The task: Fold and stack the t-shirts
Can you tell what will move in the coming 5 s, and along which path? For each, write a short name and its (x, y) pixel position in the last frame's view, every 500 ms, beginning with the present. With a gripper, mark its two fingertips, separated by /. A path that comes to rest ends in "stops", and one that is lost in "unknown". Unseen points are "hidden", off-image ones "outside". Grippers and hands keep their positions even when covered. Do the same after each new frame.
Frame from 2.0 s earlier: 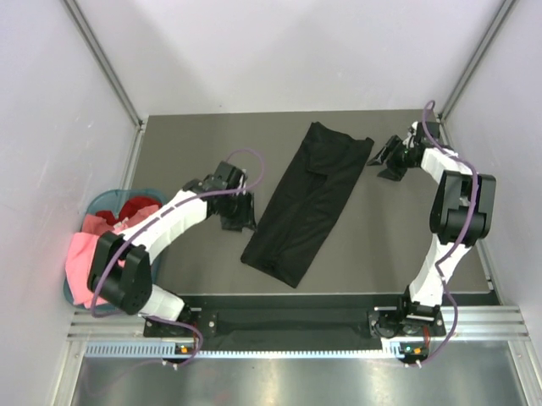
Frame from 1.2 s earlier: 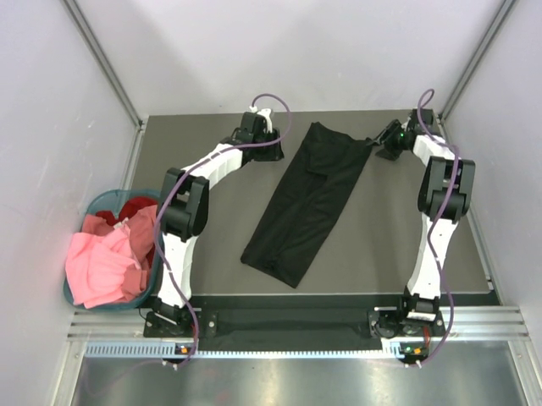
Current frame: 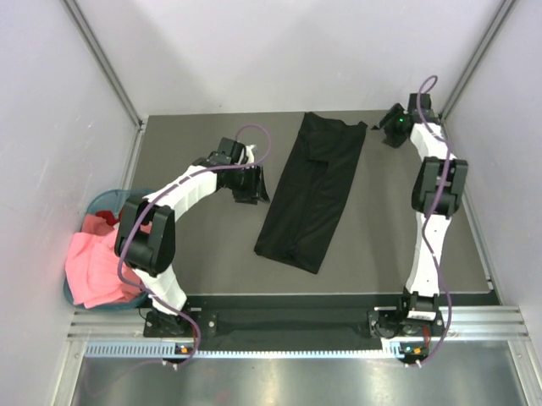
black t-shirt: (312, 193) (312, 193) (312, 193) (312, 193) (312, 193) (312, 193) (312, 193) (312, 194) (313, 194) (318, 183) (319, 176)
robot's left gripper: (258, 203)/(269, 201) (255, 229)/(265, 227) (251, 240)/(261, 238) (253, 242)/(262, 239) (253, 243)/(263, 239) (256, 250)/(264, 247) (252, 253)/(261, 250) (259, 254)/(263, 253) (258, 258)/(258, 258) (269, 215)/(269, 215) (286, 184)/(286, 184)
robot's right gripper: (373, 130)/(383, 141) (342, 191)/(357, 198) (318, 263)/(330, 270) (312, 264)/(321, 271) (318, 268)/(318, 268) (320, 268)/(320, 268) (320, 269)/(320, 269) (321, 269)/(321, 269) (324, 273)/(324, 273) (333, 238)/(333, 238) (342, 201)/(342, 201)

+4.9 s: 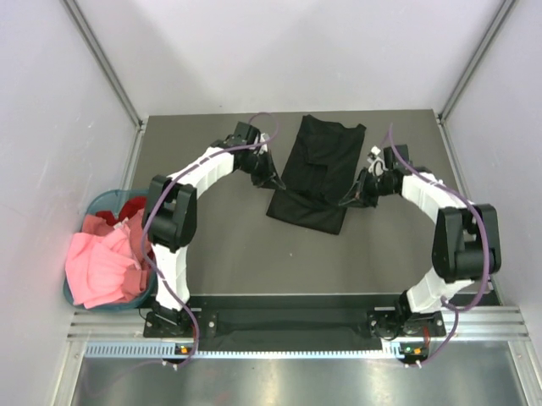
robot's left gripper: (284, 188)/(284, 188) (292, 175)/(292, 175) (292, 166)/(292, 166) (293, 165)/(293, 165) (295, 167)/(295, 167) (282, 159)/(293, 152) (256, 176)/(268, 173) (249, 198)/(261, 195) (256, 200)/(269, 196) (280, 183)/(282, 182) (286, 192)/(288, 190)
robot's right gripper: (341, 204)/(341, 204) (342, 185)/(342, 185) (350, 177)/(350, 177) (349, 179)/(349, 179) (350, 177)/(351, 177) (356, 161)/(364, 167) (321, 175)/(335, 178) (318, 176)/(332, 179) (325, 167)/(339, 170) (330, 174)/(341, 178) (329, 183)/(331, 185)

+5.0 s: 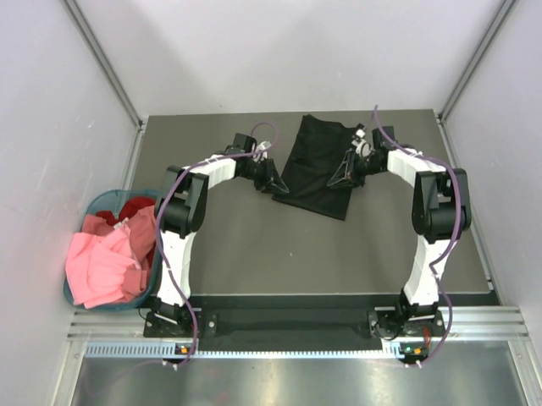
robot's left gripper: (286, 192)/(288, 191) (282, 198)/(284, 197) (282, 197)/(284, 196) (284, 198)/(286, 197) (280, 199)/(282, 198) (279, 200)/(280, 199) (278, 200)/(280, 199) (278, 200)/(280, 199) (278, 200)/(280, 199) (276, 200)/(283, 196) (283, 180)/(288, 176)
robot's right gripper: (328, 185)/(329, 186) (311, 204)/(311, 205) (309, 207)/(309, 207) (299, 208)/(299, 208) (311, 217)/(311, 217) (334, 222)/(334, 222) (322, 183)/(322, 183) (291, 172)/(291, 172) (289, 158)/(289, 158) (287, 148)/(288, 148) (310, 139)/(311, 139)

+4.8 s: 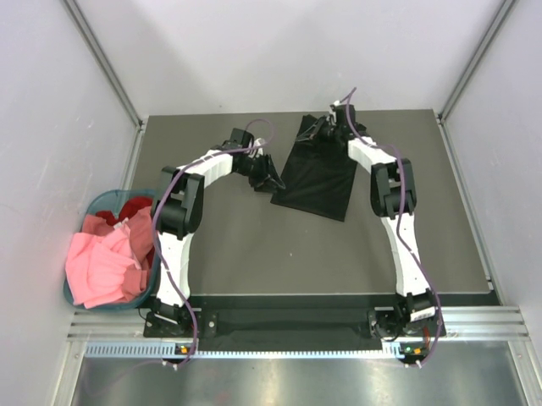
robot's left gripper: (277, 191)/(284, 187) (294, 164)/(295, 163) (303, 163)/(304, 162) (302, 161)/(303, 160) (299, 157)/(300, 156) (280, 154)/(291, 150) (263, 193)/(273, 189) (265, 198)/(276, 192) (266, 200)/(276, 194) (268, 203)/(279, 196) (271, 206)/(279, 200)
robot's right gripper: (296, 140)/(296, 140) (342, 151)/(342, 151) (348, 173)/(348, 173) (350, 178)/(350, 178) (356, 169)/(356, 169) (354, 177)/(356, 179) (345, 220)/(351, 225) (338, 218)/(344, 224) (340, 216)/(346, 222) (341, 215)/(344, 218) (341, 216)/(343, 219)

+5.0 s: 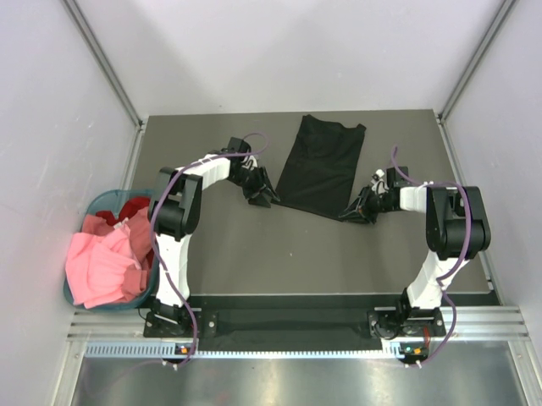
black t-shirt: (320, 169) (320, 169) (320, 169) (318, 176) (313, 190) stops
robot's left gripper: (271, 206)/(279, 200) (272, 203)/(279, 198) (275, 202)/(276, 201) (273, 211)/(273, 211) (265, 244)/(277, 240) (252, 224)/(264, 219) (248, 223)/(260, 218) (258, 223)/(270, 217) (270, 223)/(282, 218) (277, 223)/(286, 218) (283, 222)/(283, 222)
robot's right gripper: (341, 216)/(343, 219) (340, 217)/(342, 220) (340, 218)/(341, 220) (342, 227)/(342, 227) (352, 243)/(355, 245) (351, 230)/(357, 233) (342, 228)/(349, 231) (339, 228)/(341, 229) stops

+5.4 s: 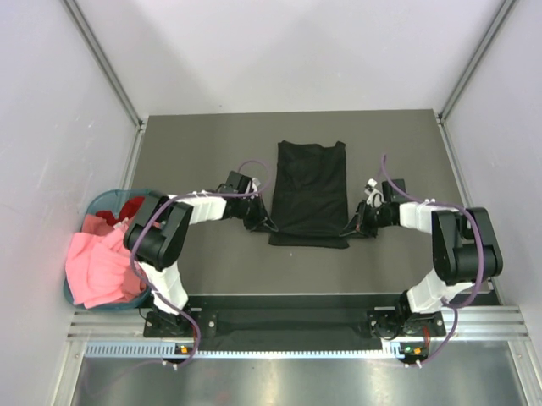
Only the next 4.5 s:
black t-shirt: (310, 196) (312, 203) (313, 193) (312, 185) (312, 182) stops
robot's left gripper: (276, 230)/(276, 230) (281, 238)/(281, 238) (287, 206)/(287, 206) (284, 179)/(284, 179) (284, 170)/(284, 170) (286, 172)/(286, 172) (283, 171)/(283, 171) (271, 176)/(279, 170) (250, 197)/(260, 193) (247, 204)/(257, 201)
robot's right gripper: (342, 235)/(342, 235) (345, 243)/(345, 243) (344, 209)/(344, 209) (338, 184)/(338, 184) (338, 174)/(338, 174) (338, 176)/(338, 176) (340, 173)/(341, 175) (347, 165)/(355, 170) (310, 192)/(323, 193) (311, 188)/(324, 189)

